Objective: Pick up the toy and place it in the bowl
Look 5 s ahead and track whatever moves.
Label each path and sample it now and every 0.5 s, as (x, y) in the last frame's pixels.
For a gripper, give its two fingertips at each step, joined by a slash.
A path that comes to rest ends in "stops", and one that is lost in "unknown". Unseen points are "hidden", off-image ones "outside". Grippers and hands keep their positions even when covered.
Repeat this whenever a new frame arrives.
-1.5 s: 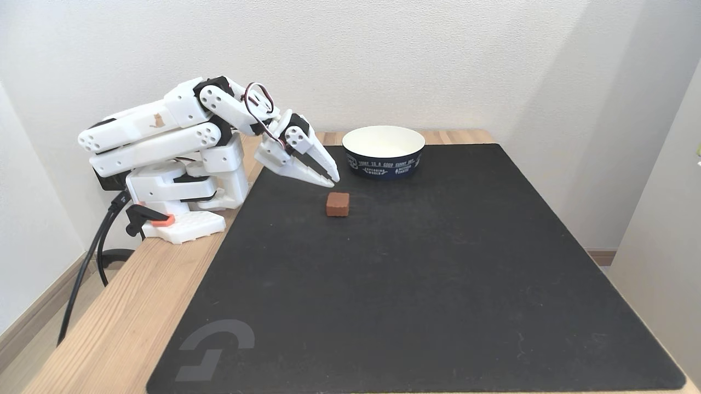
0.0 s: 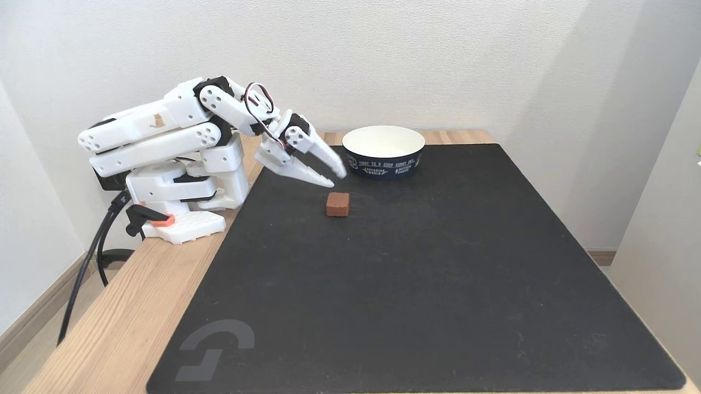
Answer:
brown toy cube: (337, 205) (337, 205) (337, 205) (337, 205) (337, 205) (337, 205) (343, 197) (368, 161) (389, 134) (387, 142) (386, 149)
white robot gripper: (333, 185)/(344, 176) (320, 195)/(345, 184) (306, 205)/(346, 191) (313, 201)/(357, 187) (313, 206)/(358, 199) (316, 207)/(360, 203) (324, 200)/(365, 197) (353, 165)/(386, 158) (376, 135)/(402, 121) (377, 123)/(405, 90) (379, 110)/(407, 59)

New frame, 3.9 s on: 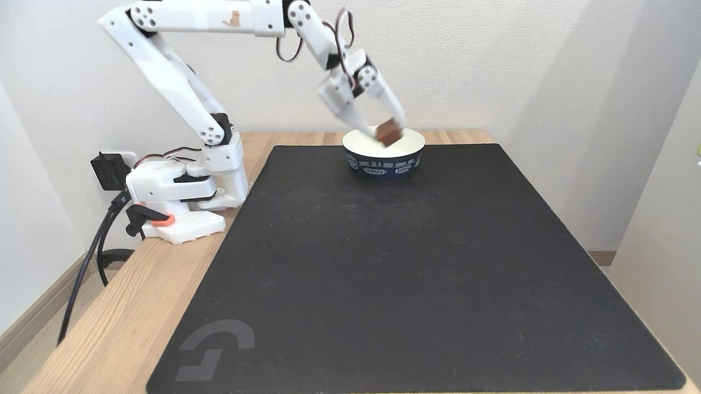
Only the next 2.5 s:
brown toy cube: (389, 132) (387, 140) (386, 148) stops
white robot gripper: (376, 138)/(402, 127) (377, 125)/(404, 96) (378, 112)/(407, 65) (357, 149)/(367, 131) (342, 174)/(346, 169) (340, 178)/(344, 173)

